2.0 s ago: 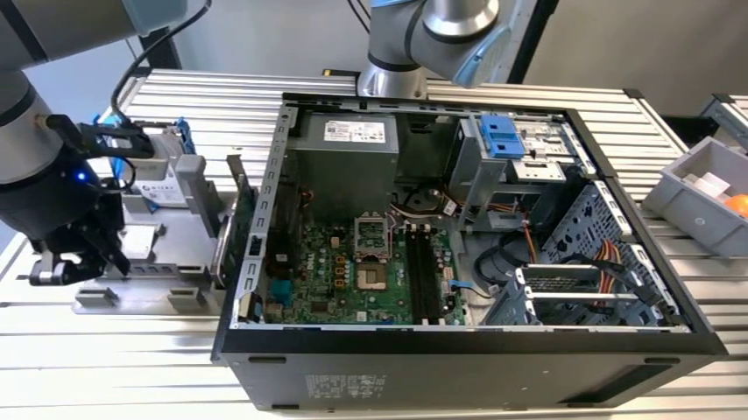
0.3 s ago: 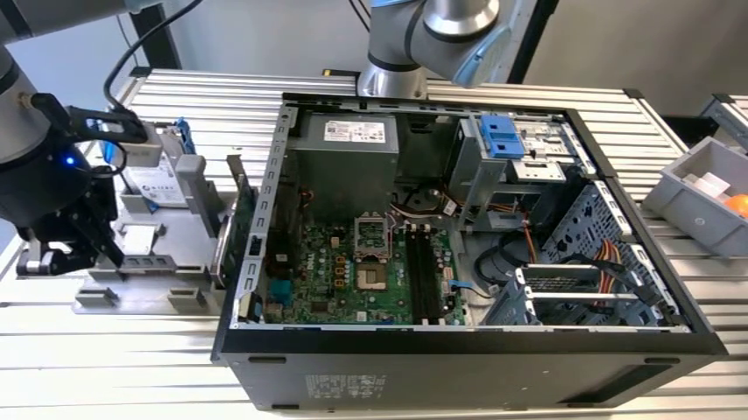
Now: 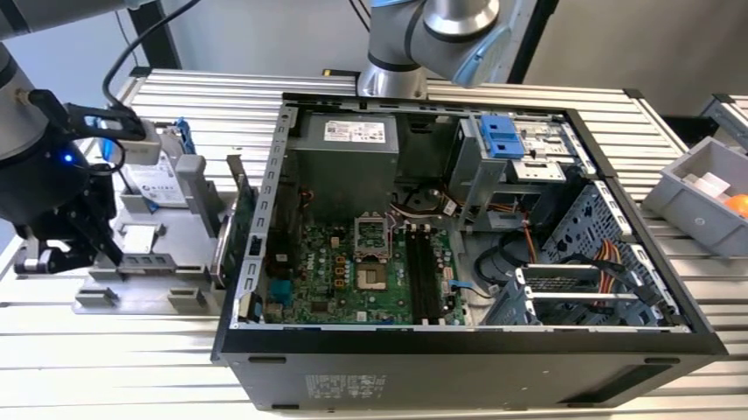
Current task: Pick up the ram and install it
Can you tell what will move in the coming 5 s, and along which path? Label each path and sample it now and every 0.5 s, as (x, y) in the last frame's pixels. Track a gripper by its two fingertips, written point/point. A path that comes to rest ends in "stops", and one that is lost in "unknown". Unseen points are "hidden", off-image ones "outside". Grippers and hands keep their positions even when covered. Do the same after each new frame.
RAM stick: (112, 262) (110, 260) (108, 258) (107, 257) (106, 254) (104, 252) (102, 250) (100, 247) (99, 245) stops
gripper: (111, 260)/(111, 260) (109, 258)/(109, 258) (108, 256)/(108, 256) (107, 255)/(107, 255) (106, 254)/(106, 254) (104, 251)/(104, 251) (101, 248)/(101, 248) (99, 246)/(99, 246) (97, 243)/(97, 243) (95, 241)/(95, 241) (93, 238)/(93, 238)

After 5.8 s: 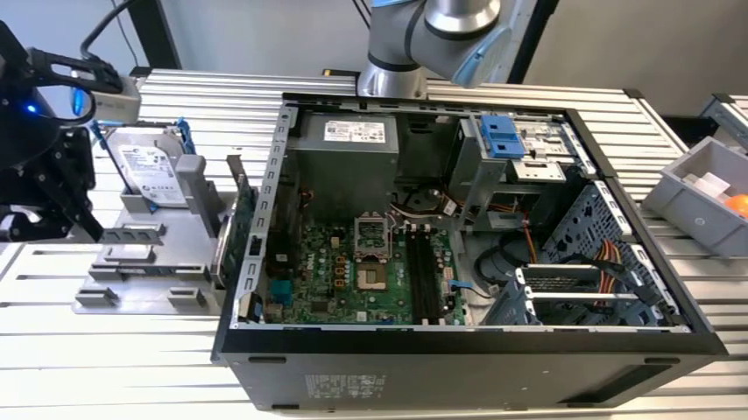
RAM stick: (93, 237) (93, 235) (92, 233) (90, 231) (89, 229) (88, 228) (88, 228) (88, 228) (85, 224) (82, 220) (81, 218)
gripper: (91, 235)/(91, 235) (89, 233)/(89, 233) (88, 231)/(88, 231) (87, 229)/(87, 229) (85, 228)/(85, 228) (84, 226)/(84, 226) (84, 226)/(84, 226) (83, 225)/(83, 225) (81, 223)/(81, 223) (78, 219)/(78, 219) (76, 217)/(76, 217)

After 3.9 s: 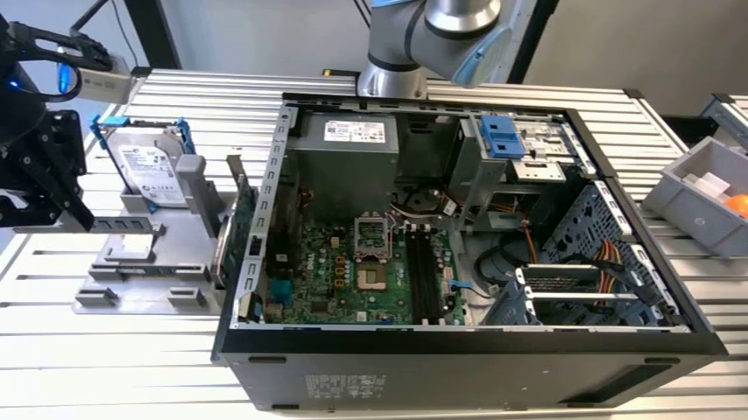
RAM stick: (85, 225) (83, 221) (81, 218) (79, 217) (79, 216) (77, 214) (75, 212) (73, 209) (71, 207) stops
gripper: (82, 223)/(82, 223) (79, 220)/(79, 220) (77, 217)/(77, 217) (76, 215)/(76, 215) (75, 214)/(75, 214) (73, 213)/(73, 213) (71, 210)/(71, 210) (69, 207)/(69, 207) (67, 205)/(67, 205) stops

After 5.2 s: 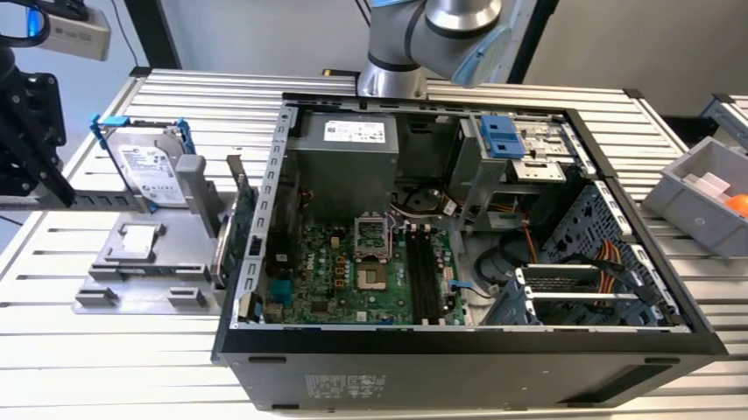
RAM stick: (68, 202) (67, 199) (65, 198) (63, 196) (62, 194) (59, 189) (58, 186) (61, 186) (64, 186) stops
gripper: (63, 199)/(63, 199) (61, 197)/(61, 197) (59, 195)/(59, 195) (58, 193)/(58, 193) (56, 190)/(56, 190) (53, 186)/(53, 186) (50, 183)/(50, 183) (50, 183)/(50, 183) (53, 183)/(53, 183) (57, 183)/(57, 183) (64, 183)/(64, 183)

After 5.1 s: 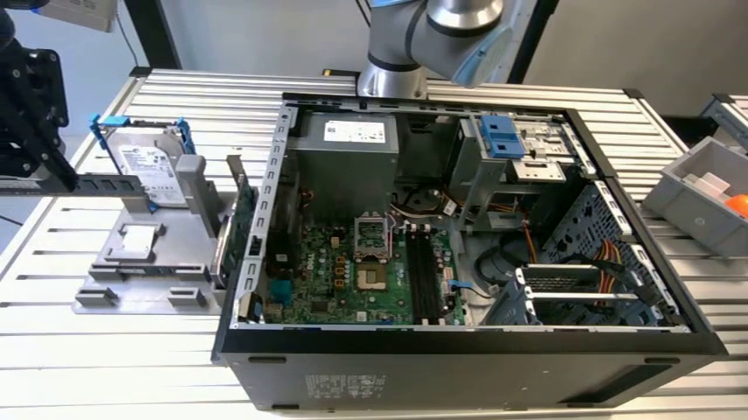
RAM stick: (70, 186) (79, 186) (90, 186) (101, 186) (111, 187) (121, 187) (131, 187) (142, 187) (151, 187) (161, 187) (170, 187)
gripper: (65, 183)/(65, 183) (75, 184)/(75, 184) (88, 184)/(88, 184) (100, 184)/(100, 184) (112, 184)/(112, 184) (123, 184)/(123, 184) (134, 185)/(134, 185) (145, 185)/(145, 185) (154, 185)/(154, 185) (164, 185)/(164, 185) (174, 185)/(174, 185)

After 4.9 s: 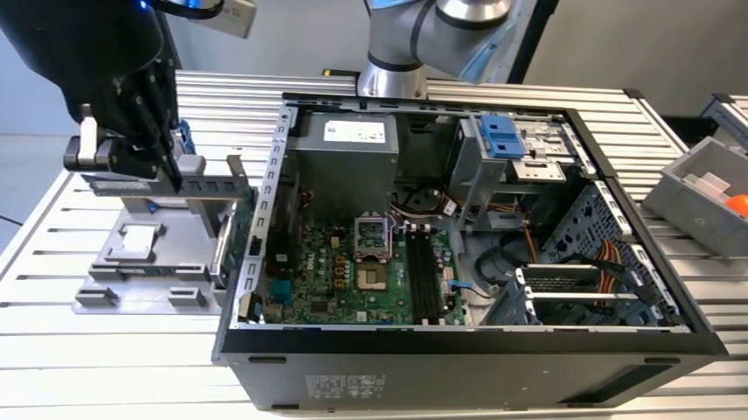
RAM stick: (168, 187) (178, 187) (187, 187) (196, 187) (205, 188) (216, 188) (225, 188) (234, 188) (242, 188) (251, 189) (259, 189)
gripper: (172, 185)/(172, 185) (182, 185)/(182, 185) (191, 186)/(191, 186) (201, 186)/(201, 186) (211, 186)/(211, 186) (222, 186)/(222, 186) (231, 186)/(231, 186) (241, 186)/(241, 186) (248, 186)/(248, 186) (256, 187)/(256, 187) (263, 187)/(263, 187)

